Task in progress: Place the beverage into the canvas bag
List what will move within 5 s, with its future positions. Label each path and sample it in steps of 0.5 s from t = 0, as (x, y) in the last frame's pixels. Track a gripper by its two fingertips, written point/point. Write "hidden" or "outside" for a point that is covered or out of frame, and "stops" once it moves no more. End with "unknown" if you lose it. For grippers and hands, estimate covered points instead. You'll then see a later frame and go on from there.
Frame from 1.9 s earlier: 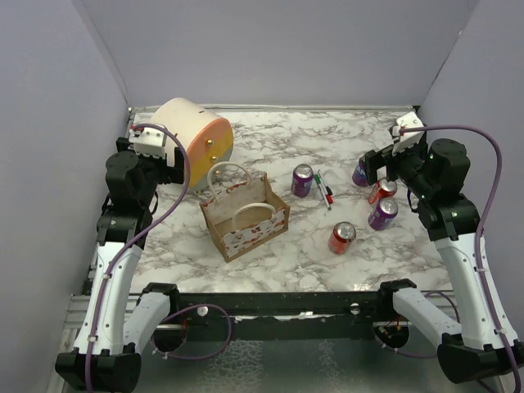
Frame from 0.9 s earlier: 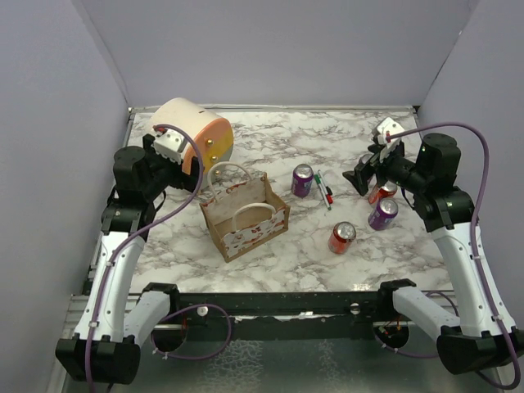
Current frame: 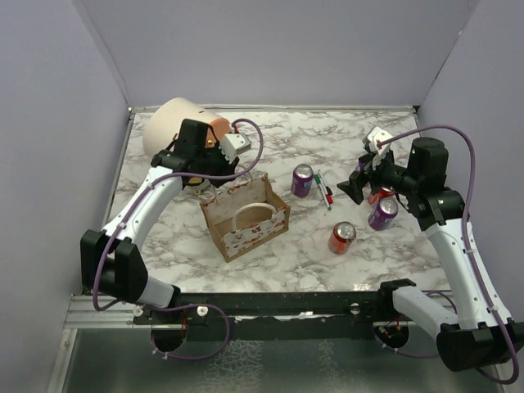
canvas bag with handles: (244, 217) (253, 214) (258, 213) (258, 213) (258, 213) (258, 213) (258, 213) (264, 216) (269, 224) stops
purple soda can: (302, 180) (302, 180) (302, 180) (302, 180) (308, 163) (290, 158) (267, 183) (260, 198) (261, 201) (255, 214) (253, 215)
robot's left gripper: (233, 174)/(235, 177) (249, 165)/(252, 174) (232, 151)/(243, 180) (216, 168)/(231, 194) (211, 170)/(228, 194) (202, 167)/(221, 185) (208, 184)/(222, 195) (223, 193)/(231, 199) (236, 193)/(244, 203) (229, 199)/(236, 209) (229, 199)/(234, 205)
robot's right gripper: (338, 183)/(359, 158) (319, 186)/(333, 164) (299, 187)/(310, 166) (294, 183)/(303, 167) (299, 177)/(308, 163) (295, 149)/(302, 128) (261, 188)/(260, 168) (256, 204)/(255, 185) (260, 207)/(258, 187) (252, 222)/(248, 203) (251, 225)/(246, 205)

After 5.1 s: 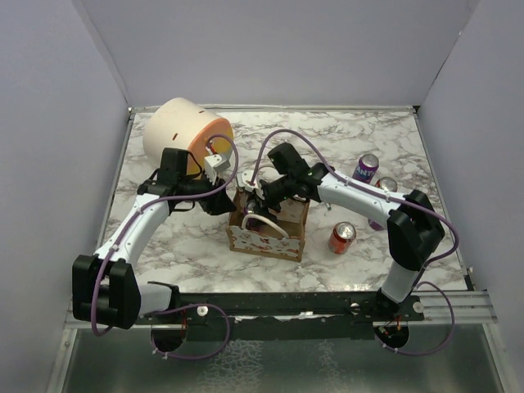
purple soda can: (253, 215) (253, 215) (253, 218) (251, 223) (250, 225) (249, 227) stops
robot's left gripper: (231, 201)/(236, 207) (232, 201)/(237, 209) (228, 198)/(234, 205) (231, 201)/(236, 206) (231, 202)/(236, 208) (231, 201)/(236, 208) (229, 200)/(236, 210) (228, 199)/(236, 210) (231, 202)/(236, 214) (233, 211)/(236, 224) (233, 212)/(235, 229)
robot's right gripper: (251, 224)/(247, 205) (253, 223)/(247, 203) (251, 231)/(245, 212) (249, 239)/(243, 221) (243, 239)/(237, 220) (242, 240)/(237, 222) (243, 236)/(237, 211) (245, 227)/(240, 200) (247, 223)/(244, 196) (247, 222)/(245, 196) (249, 214)/(248, 186)

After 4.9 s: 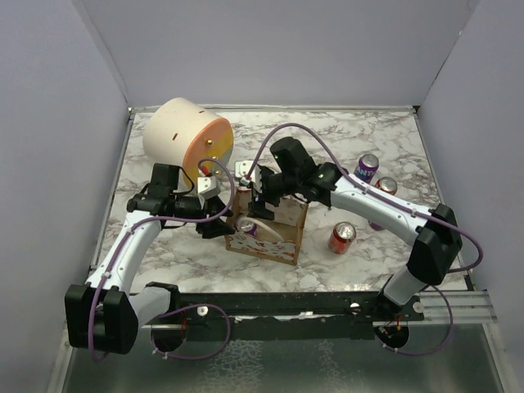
red soda can: (341, 237) (341, 237) (341, 237) (341, 237) (341, 237) (341, 237) (338, 210) (305, 201) (274, 205) (265, 209) (261, 213)
robot's left gripper: (233, 214)/(235, 229) (231, 197)/(233, 219) (254, 210)/(252, 223) (258, 244)/(257, 247) (251, 260)/(251, 262) (249, 260)/(248, 262) (247, 261)/(246, 263) (240, 264)/(239, 266) (237, 263)/(237, 265) (240, 263)/(239, 265) (242, 261)/(241, 264)
robot's right gripper: (247, 216)/(246, 188) (273, 196)/(276, 165) (330, 178)/(345, 156) (338, 221)/(346, 195) (343, 247)/(348, 222) (341, 244)/(345, 226) (340, 220)/(346, 199) (308, 207)/(308, 185) (276, 215)/(274, 193) (270, 214)/(271, 194) (262, 220)/(265, 202)

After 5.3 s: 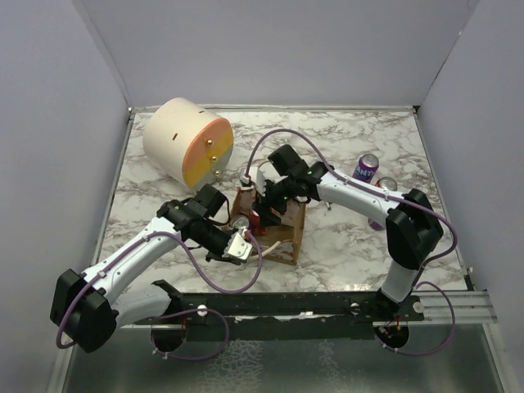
robot's right gripper: (259, 225)/(261, 208) (253, 224)/(257, 206) (249, 220)/(256, 204) (250, 224)/(255, 207) (250, 224)/(255, 207) (247, 226)/(253, 204) (246, 218)/(252, 194) (270, 198)/(275, 171) (335, 171)/(353, 152) (358, 161)/(381, 148) (362, 165)/(384, 154)

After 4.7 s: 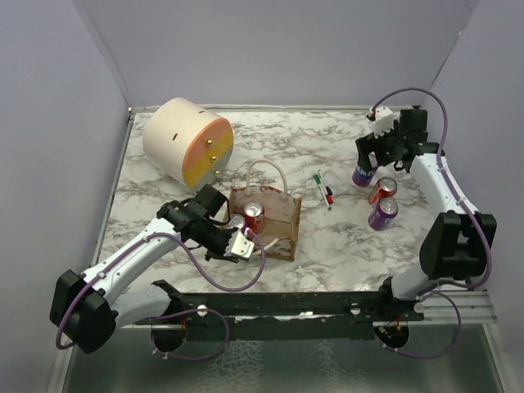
purple soda can: (365, 170) (365, 170) (365, 170) (362, 161) (307, 177) (272, 214) (268, 224) (266, 226) (265, 228) stops
robot's right gripper: (359, 162)/(383, 150) (359, 169)/(380, 158) (358, 169)/(372, 161) (357, 161)/(371, 151) (309, 180)/(313, 160) (272, 219)/(268, 199) (269, 232)/(264, 213) (267, 234)/(264, 216) (265, 237)/(263, 218) (263, 239)/(264, 221) (259, 240)/(262, 222)

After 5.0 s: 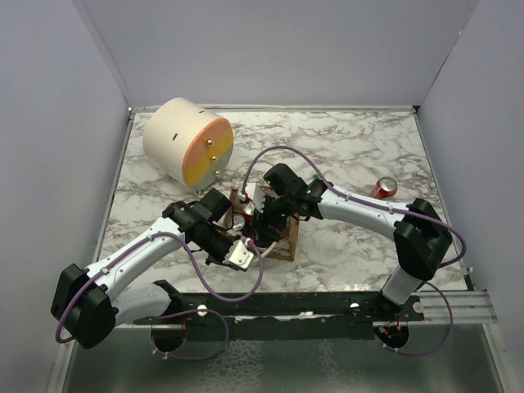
robot's right gripper: (259, 240)/(262, 222) (256, 240)/(260, 222) (253, 240)/(258, 222) (254, 247)/(261, 223) (255, 246)/(262, 220) (257, 239)/(264, 213) (263, 216)/(271, 189) (300, 175)/(315, 149) (355, 159)/(382, 146) (377, 172)/(405, 163) (372, 186)/(397, 178)

